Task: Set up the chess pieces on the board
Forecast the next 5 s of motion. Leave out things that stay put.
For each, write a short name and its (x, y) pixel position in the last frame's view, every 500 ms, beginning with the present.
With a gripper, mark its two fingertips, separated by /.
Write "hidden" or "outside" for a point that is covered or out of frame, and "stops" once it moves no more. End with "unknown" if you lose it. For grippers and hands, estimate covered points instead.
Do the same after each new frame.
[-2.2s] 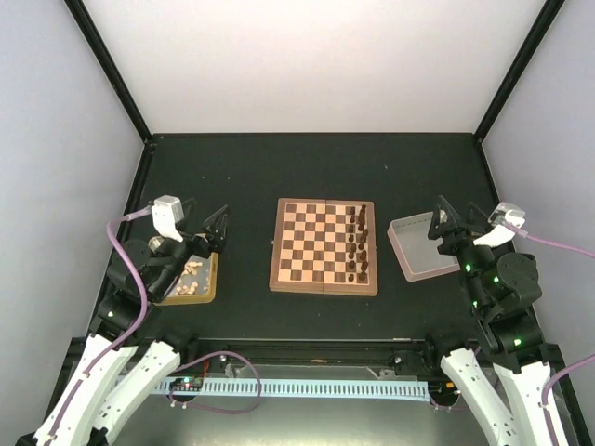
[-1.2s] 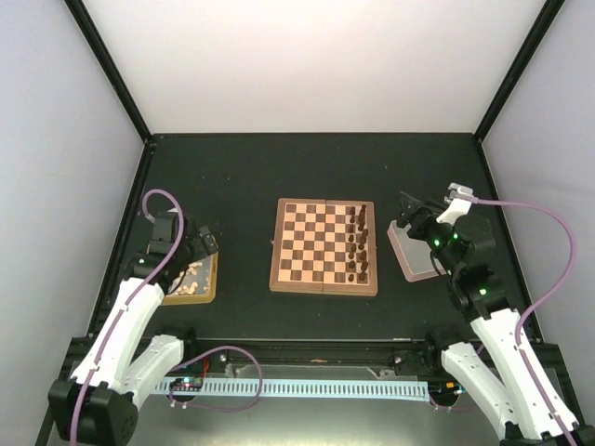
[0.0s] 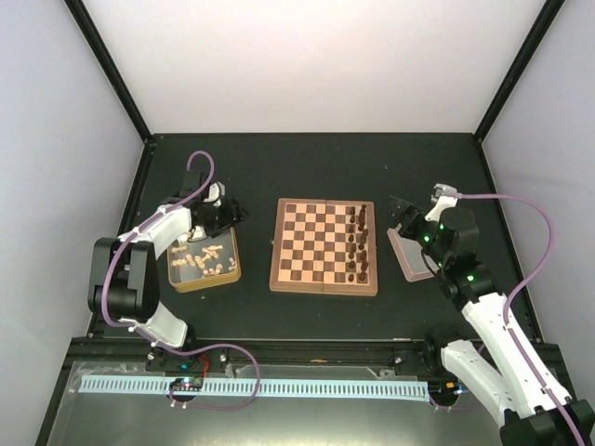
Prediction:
tall white chess piece: (191, 260) hidden hidden hidden (274, 234) hidden hidden hidden hidden hidden (288, 230)
robot's left gripper: (231, 227)/(249, 215) (194, 251)/(210, 244) (195, 260)/(204, 256) (193, 253)/(198, 250) (246, 226)/(251, 225) (290, 228)/(295, 229) (287, 229)/(292, 230) (285, 229)/(294, 231) (281, 227)/(294, 231) (258, 210)/(280, 213) (181, 259)/(203, 248)

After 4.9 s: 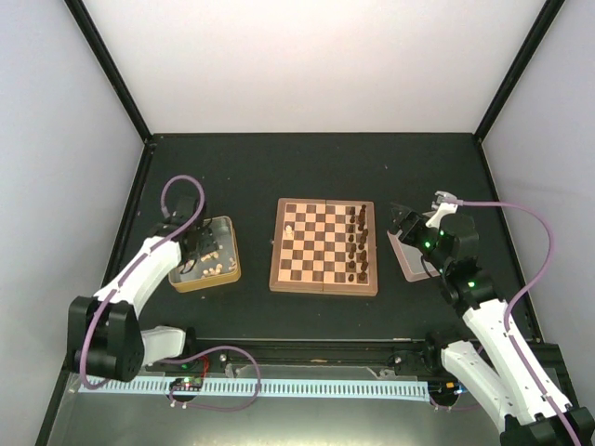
tall white chess piece: hidden hidden hidden hidden (248, 230) hidden hidden hidden hidden hidden (287, 242)
robot's left gripper: (184, 254)/(209, 243) (183, 260)/(194, 254) (185, 257)/(189, 255) (205, 221)/(209, 219) (259, 233)/(263, 233) (281, 245)/(286, 246) (285, 242)/(289, 243) (285, 240)/(290, 242) (282, 238)/(293, 242) (252, 216)/(270, 218) (192, 260)/(209, 251)

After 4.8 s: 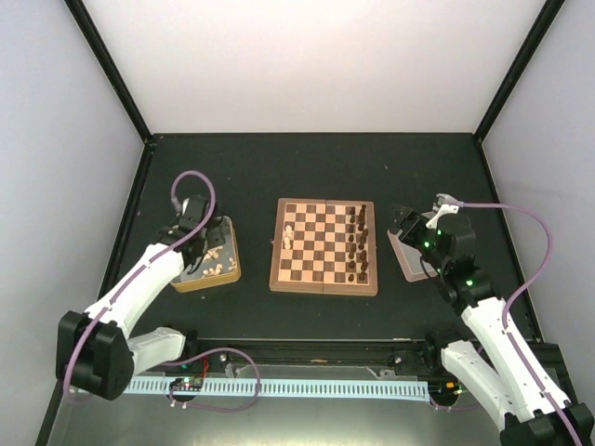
white pawn: (205, 257) hidden hidden hidden hidden hidden hidden hidden hidden (237, 219) hidden
robot's left gripper: (195, 238)/(216, 231) (202, 265)/(211, 261) (199, 257)/(209, 252) (202, 245)/(211, 240) (210, 247)/(216, 244) (212, 246)/(215, 245) (210, 250)/(216, 247) (211, 251)/(214, 250) (207, 239)/(210, 237) (261, 204)/(264, 203) (291, 200)/(294, 201)

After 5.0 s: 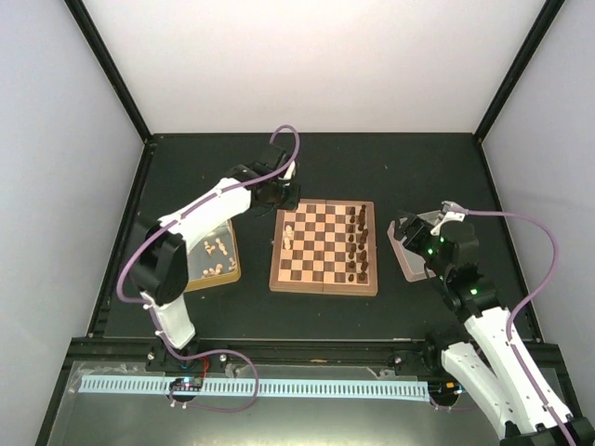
short white chess piece: (221, 247) hidden hidden hidden (221, 247) hidden hidden hidden hidden (280, 227) (302, 227)
robot's left gripper: (292, 201)/(295, 201) (300, 206)/(303, 207) (299, 207)/(303, 207) (299, 205)/(307, 206) (280, 191)/(296, 194) (212, 237)/(222, 234) (217, 247)/(226, 243) (220, 244)/(226, 242) (215, 234)/(220, 232) (267, 215)/(270, 215) (304, 226)/(306, 229)
robot's right gripper: (397, 213)/(420, 225) (393, 213)/(417, 226) (393, 213)/(417, 226) (394, 213)/(417, 225) (392, 214)/(415, 225) (386, 215)/(409, 226) (385, 215)/(407, 226) (385, 215)/(407, 226) (381, 215)/(402, 225) (329, 213)/(346, 217) (312, 205)/(321, 207)

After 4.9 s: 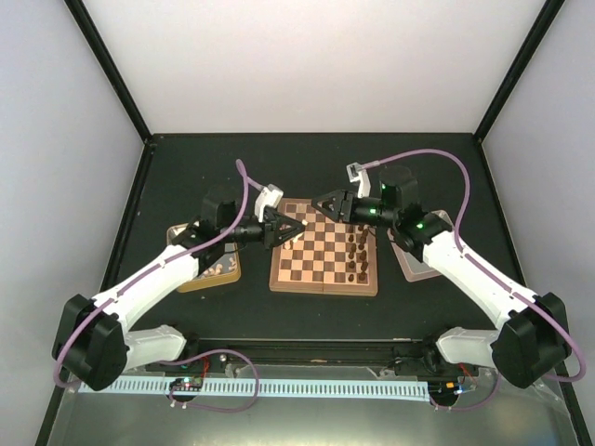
short white chess piece: (301, 227) (310, 225) (311, 224) (313, 210) (314, 201) (320, 197) (336, 201) hidden (379, 219) stops
robot's left gripper: (302, 226)/(304, 228) (309, 227)/(310, 230) (309, 225)/(311, 229) (300, 207)/(310, 221) (302, 194)/(305, 201) (304, 197)/(306, 200) (303, 202)/(304, 202) (303, 222)/(305, 223) (302, 221)/(304, 221) (300, 219)/(303, 220) (298, 217)/(302, 218)
robot's right gripper: (312, 203)/(322, 206) (307, 217)/(313, 220) (307, 221)/(310, 223) (318, 203)/(318, 205) (320, 191)/(320, 193) (320, 188)/(319, 190) (323, 193)/(324, 195) (367, 206)/(370, 208) (374, 216)/(377, 217) stops

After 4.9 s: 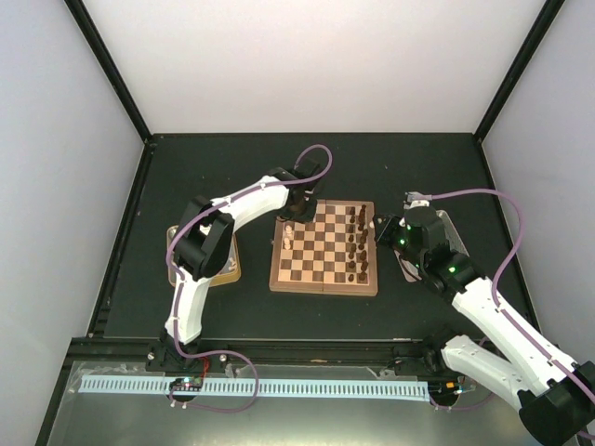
robot's left gripper: (298, 218)/(301, 218) (295, 215)/(305, 217) (283, 201)/(300, 203) (231, 219)/(252, 219) (228, 219)/(249, 219) (227, 218)/(248, 219) (225, 219)/(247, 220) (226, 221)/(248, 222) (225, 221)/(248, 221) (225, 222)/(248, 222) (216, 221)/(240, 220)
robot's right gripper: (375, 217)/(379, 218) (374, 217)/(378, 219) (349, 225)/(354, 226) (313, 229)/(318, 228) (290, 241)/(297, 239) (292, 240)/(302, 238) (291, 241)/(299, 240) (294, 244)/(299, 243) (301, 227)/(305, 226) (285, 200)/(288, 199) (285, 206)/(288, 206)

